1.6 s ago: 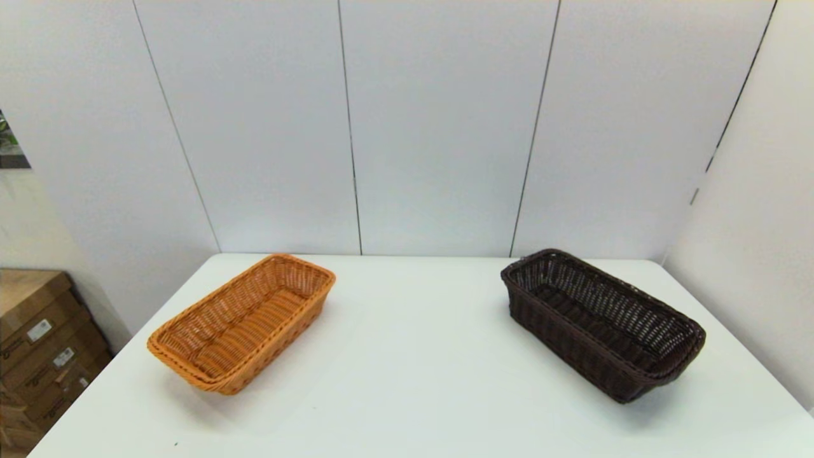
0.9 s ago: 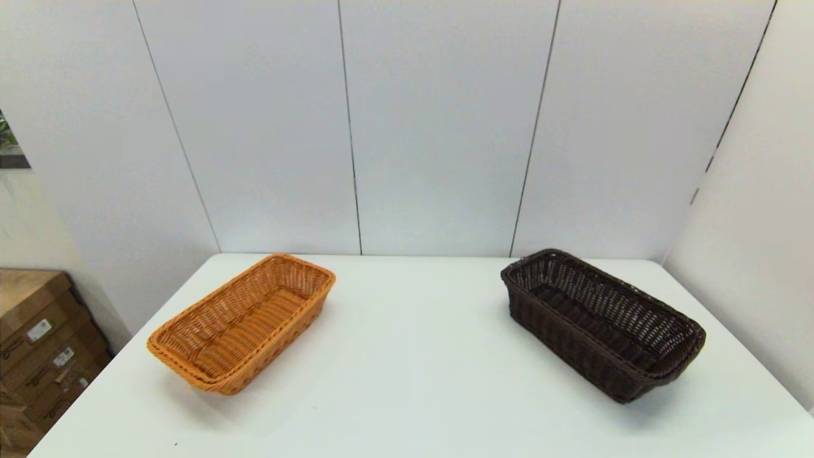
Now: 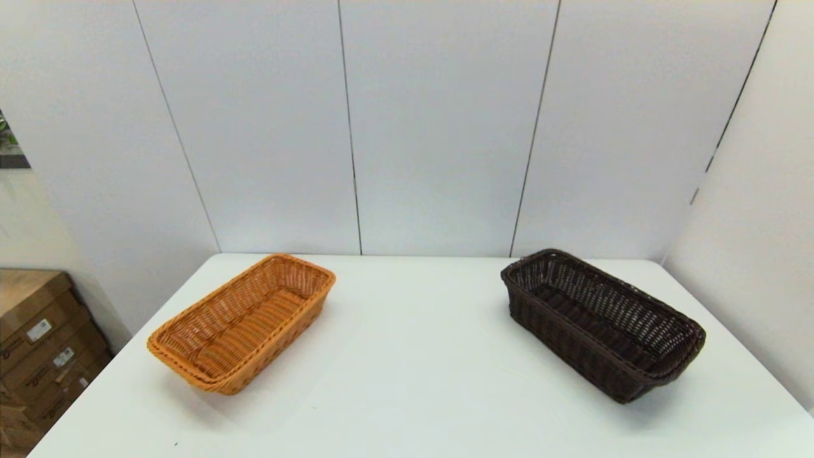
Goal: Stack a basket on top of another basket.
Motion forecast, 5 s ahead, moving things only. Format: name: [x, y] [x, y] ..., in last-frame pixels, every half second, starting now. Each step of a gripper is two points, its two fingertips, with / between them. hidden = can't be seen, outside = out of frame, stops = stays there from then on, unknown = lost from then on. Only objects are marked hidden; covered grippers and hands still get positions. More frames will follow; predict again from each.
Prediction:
robot's left gripper: outside outside/[43, 420] outside/[90, 360] [48, 422]/[114, 346] [82, 411]/[132, 331] [103, 417]/[153, 343] [131, 408]/[176, 343] [151, 401]/[195, 342] [166, 400]/[209, 343] [174, 408]/[216, 353] [178, 405]/[221, 351]

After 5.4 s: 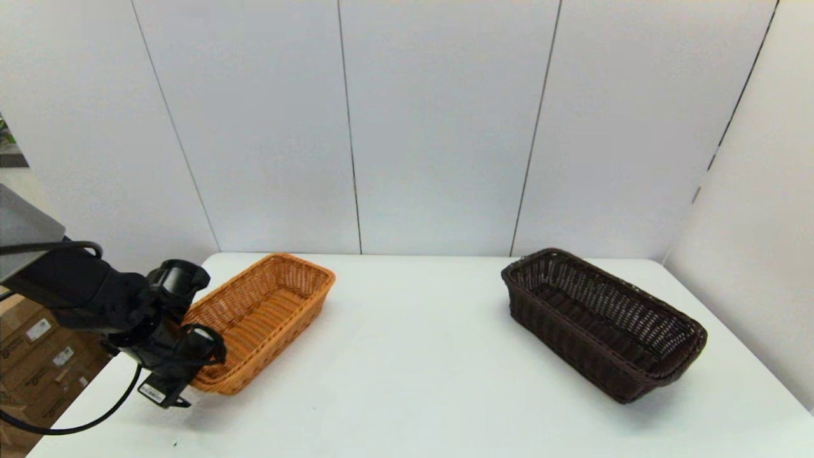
orange wicker basket: [244, 323] [256, 326] [261, 329] [278, 339] [307, 352] [346, 344] [374, 317] [388, 326] [408, 337] [411, 356] [411, 360]
robot's left gripper: [191, 396]/[220, 361] [202, 385]/[213, 372] [200, 385]/[211, 373] [205, 362]/[218, 350] [228, 360]/[242, 351] [274, 340]/[286, 333] [305, 336]/[311, 331] [317, 341]/[323, 337] [326, 345]/[333, 341] [326, 353]/[333, 351] [327, 353]/[334, 351]

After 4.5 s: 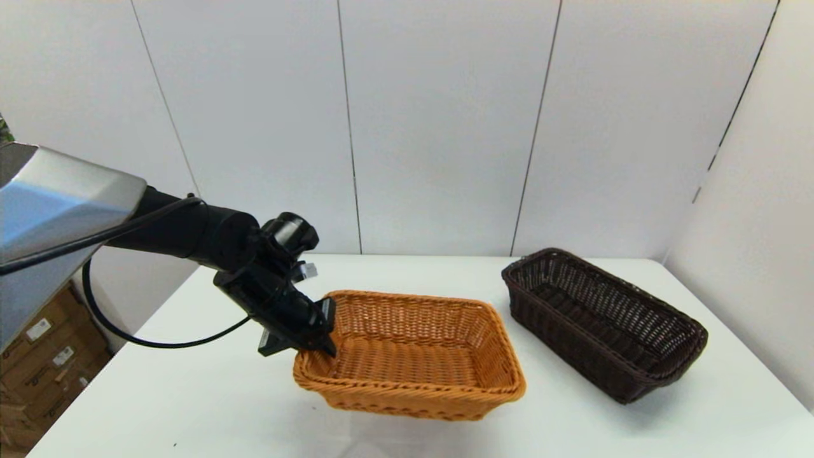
robot's left gripper: [326, 353]/[334, 350] [327, 353]/[334, 351] [329, 357]/[336, 354] [328, 356]/[335, 354] [325, 359]/[332, 358] [325, 360]/[332, 359] [324, 362]/[332, 360] [322, 361]/[329, 360] [320, 361]/[327, 359] [317, 360]/[327, 357] [301, 364]/[340, 354]

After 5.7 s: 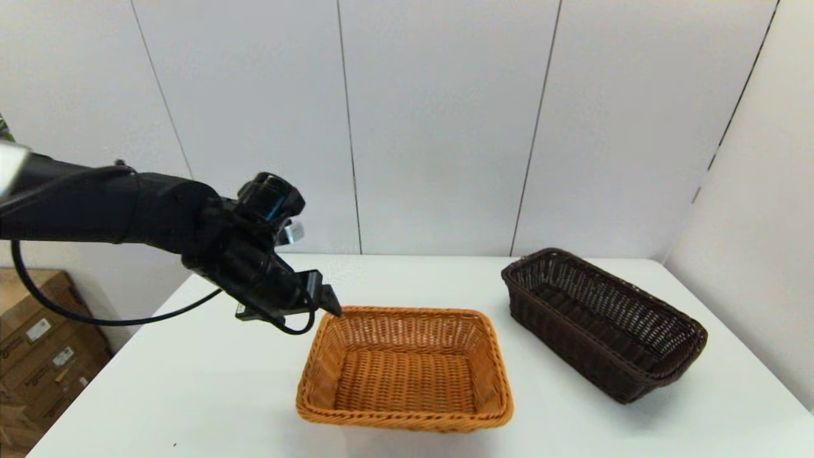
robot's left gripper: [282, 316]/[336, 309] [213, 267]/[274, 290] [92, 301]/[169, 336] outside/[37, 395] outside outside outside outside outside outside outside

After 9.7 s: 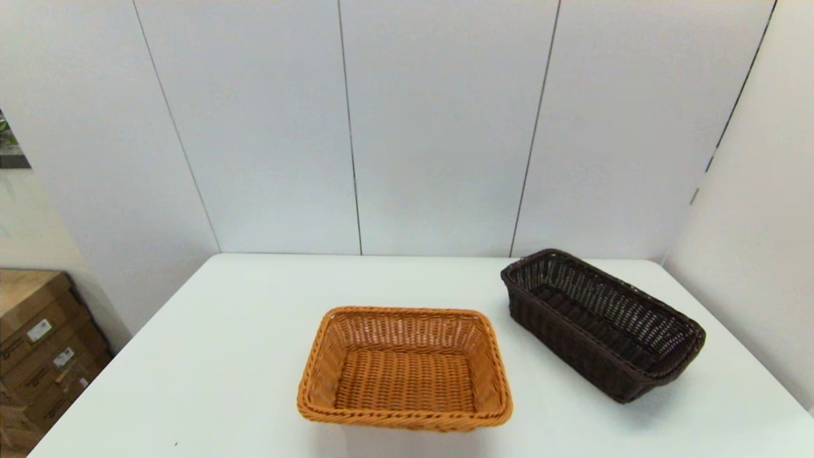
robot's right gripper: outside [794, 439]/outside [757, 407]/outside [769, 416]/outside [764, 404]/outside [778, 404]/outside [786, 396]/outside [752, 382]/outside [664, 363]/[761, 398] [626, 345]/[709, 377] [647, 339]/[729, 371]

